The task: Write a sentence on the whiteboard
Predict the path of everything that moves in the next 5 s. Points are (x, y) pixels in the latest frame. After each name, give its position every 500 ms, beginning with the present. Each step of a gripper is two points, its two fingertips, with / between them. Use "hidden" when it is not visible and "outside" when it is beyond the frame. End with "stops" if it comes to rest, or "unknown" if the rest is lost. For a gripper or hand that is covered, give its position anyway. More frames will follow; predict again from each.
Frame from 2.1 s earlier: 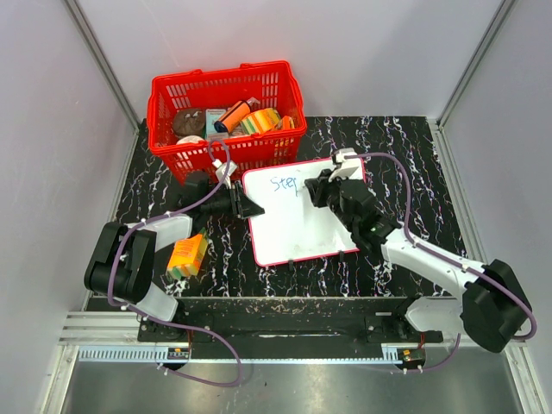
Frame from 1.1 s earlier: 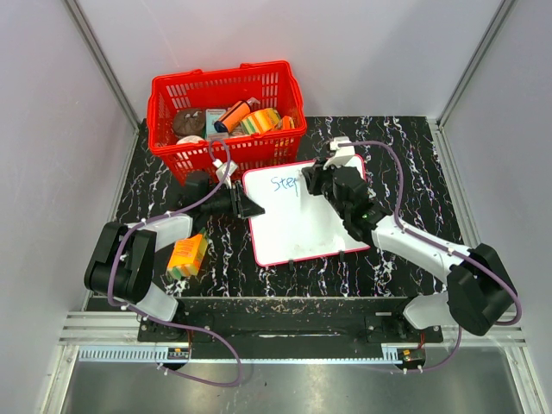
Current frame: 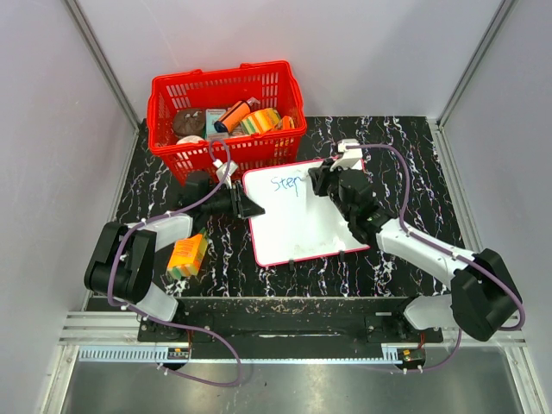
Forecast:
marker pen: (313, 173) (311, 176) (314, 176) (329, 175) (349, 176) (344, 180) (335, 181) (332, 179) (332, 176) (329, 172) (327, 169)
robot's right gripper: (312, 169)/(314, 169) (309, 173)/(311, 173) (310, 171)/(313, 171) (335, 170)/(337, 170) (353, 170)/(355, 170) (349, 172)/(351, 172) (328, 180)/(330, 179) (332, 175)/(334, 174) (328, 173)/(331, 172) (322, 168)/(325, 167) (326, 165)/(329, 164)

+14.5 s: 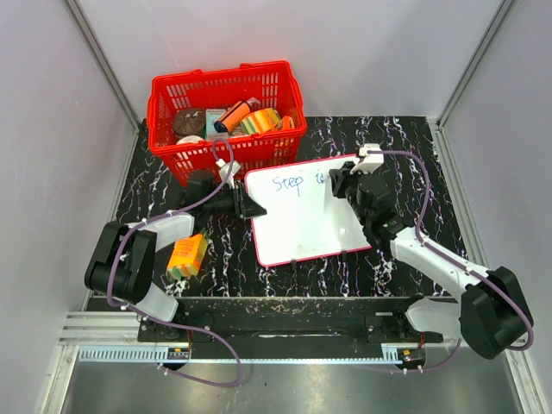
marker pen: (334, 173) (335, 171) (337, 169) (338, 169) (340, 174) (342, 174) (342, 170) (341, 168) (340, 167) (343, 165) (345, 163)
robot's right gripper: (333, 170)/(336, 170) (334, 167)/(336, 167) (337, 165)/(339, 165) (337, 166)/(340, 166) (339, 173)/(341, 173) (341, 170)/(344, 170) (343, 167)/(346, 167) (340, 166)/(343, 166) (339, 164)/(342, 164) (345, 163)/(348, 163) (346, 160)/(349, 160)

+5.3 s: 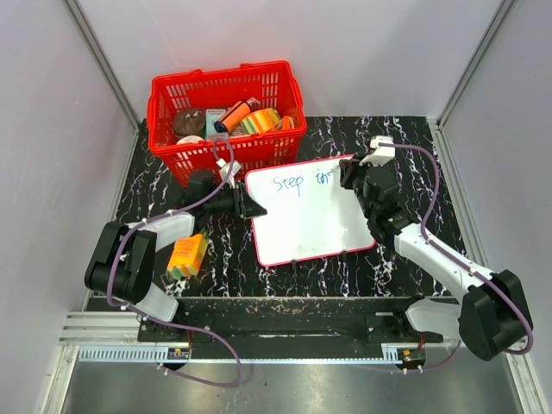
marker pen: (343, 164) (342, 162) (342, 165) (344, 173) (345, 175) (348, 172) (350, 169) (351, 168) (351, 168) (350, 170) (350, 173)
robot's right gripper: (343, 160)/(346, 161) (341, 159)/(344, 159) (342, 162)/(344, 162) (343, 171)/(346, 171) (345, 174)/(348, 174) (348, 169)/(350, 169) (350, 166)/(352, 167) (351, 166)/(353, 166) (351, 165)/(353, 165) (348, 165)/(351, 165) (349, 171)/(352, 171)

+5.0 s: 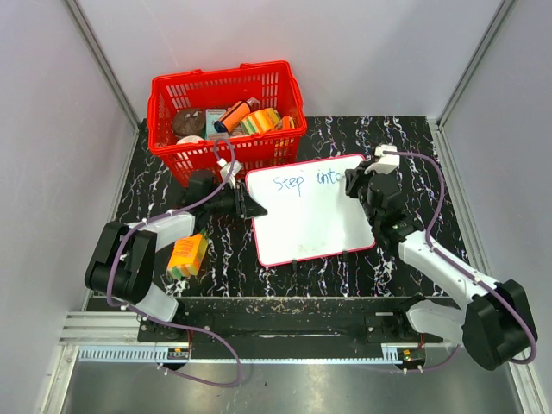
marker pen: (349, 173) (353, 173) (354, 169) (355, 164) (343, 174) (317, 199) (311, 208) (315, 202) (332, 189) stops
robot's right gripper: (349, 170)/(352, 171) (353, 170)/(355, 171) (351, 166)/(354, 166) (355, 162)/(357, 162) (342, 165)/(345, 165) (314, 194)/(316, 193) (309, 205)/(312, 204) (313, 199)/(316, 198) (330, 185)/(333, 185) (328, 189)/(330, 188) (328, 189)/(330, 188)

